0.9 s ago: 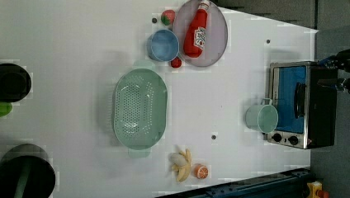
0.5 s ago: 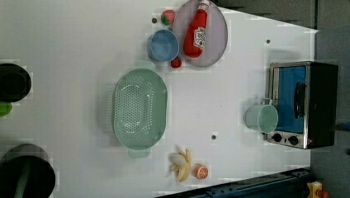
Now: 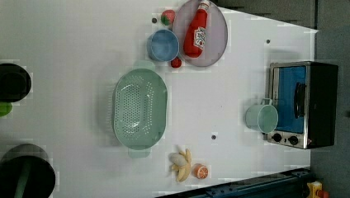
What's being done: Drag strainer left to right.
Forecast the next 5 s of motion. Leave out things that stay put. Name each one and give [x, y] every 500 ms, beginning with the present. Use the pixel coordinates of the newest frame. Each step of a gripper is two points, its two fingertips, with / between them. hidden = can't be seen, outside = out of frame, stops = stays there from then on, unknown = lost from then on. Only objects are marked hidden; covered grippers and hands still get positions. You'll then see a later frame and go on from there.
green oval strainer: [140, 109] [140, 109] [141, 109] [142, 110] [144, 110] [148, 109] [164, 100] [183, 99] [202, 100] [217, 103] [236, 105]
black robot gripper: outside outside [165, 117]/[181, 144] [158, 110]/[169, 136] [151, 102]/[157, 128] [149, 95]/[153, 120] [166, 87]/[167, 111] [183, 87]/[183, 111] [199, 91]/[200, 113] [216, 92]/[216, 114] [234, 96]/[234, 117]

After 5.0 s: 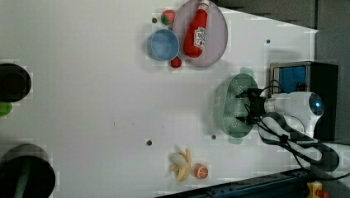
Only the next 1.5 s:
black robot gripper: [236, 96]/[236, 118] [237, 96]/[240, 118] [254, 98]/[265, 119] outside

